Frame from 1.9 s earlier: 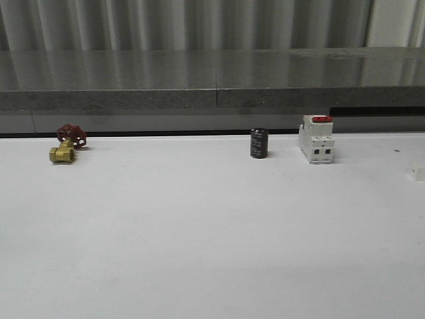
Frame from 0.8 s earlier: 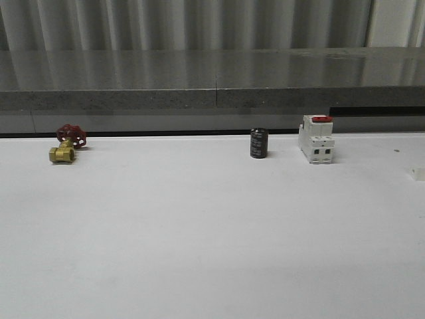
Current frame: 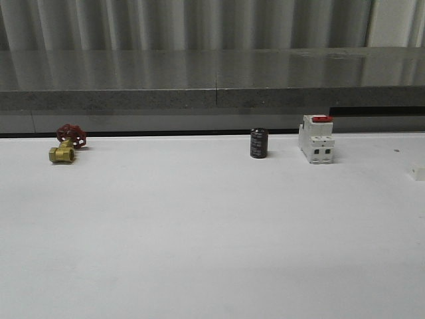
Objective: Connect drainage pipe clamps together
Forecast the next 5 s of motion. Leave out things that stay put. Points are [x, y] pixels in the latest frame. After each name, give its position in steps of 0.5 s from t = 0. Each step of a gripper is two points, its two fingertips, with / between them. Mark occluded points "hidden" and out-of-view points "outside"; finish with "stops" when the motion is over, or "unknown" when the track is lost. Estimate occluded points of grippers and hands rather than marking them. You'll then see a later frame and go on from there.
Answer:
white half-ring pipe clamp: hidden hidden hidden hidden hidden hidden hidden hidden [91, 152] [145, 183] [144, 202]
robot's left gripper: outside outside outside outside outside outside outside outside [75, 153]/[89, 152] [118, 205]/[132, 204] [114, 208]/[138, 206]

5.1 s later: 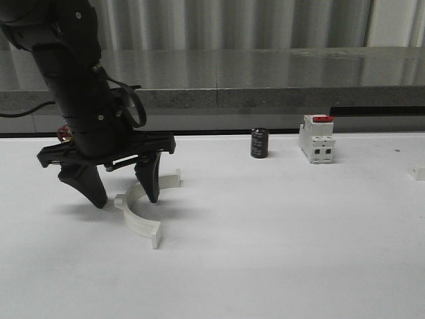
robot's left gripper: [108, 208]/[147, 204] [94, 140]/[141, 137] outside outside stops

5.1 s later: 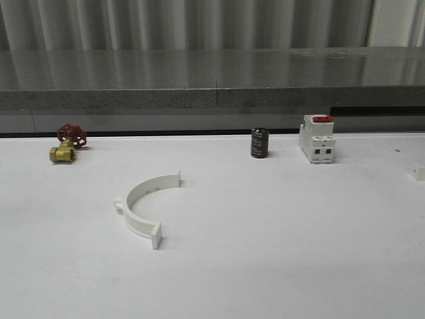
white half-ring pipe clamp: [419, 173] [419, 173] [419, 173] [417, 171] [386, 169] [315, 169] [244, 169] [207, 186] [204, 195] [202, 203] [199, 205]
robot's right gripper: outside outside outside outside outside [338, 149]/[356, 150] [256, 173]/[273, 175] [223, 187]/[239, 189] [223, 194]/[239, 195] [221, 207]/[237, 209] [215, 207]/[230, 210]

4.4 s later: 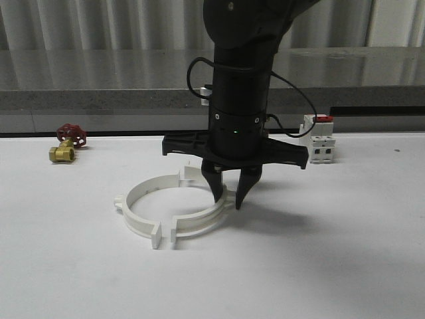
white half-ring pipe clamp: [203, 203] [199, 205] [196, 206] stops
robot's right gripper: [222, 204]/[238, 206] [215, 207]/[231, 210] [213, 208]/[229, 211] [213, 209]/[228, 212] [210, 209]/[230, 212] [205, 207]/[232, 212] [205, 142]/[242, 148] [340, 24]/[379, 27] outside outside outside

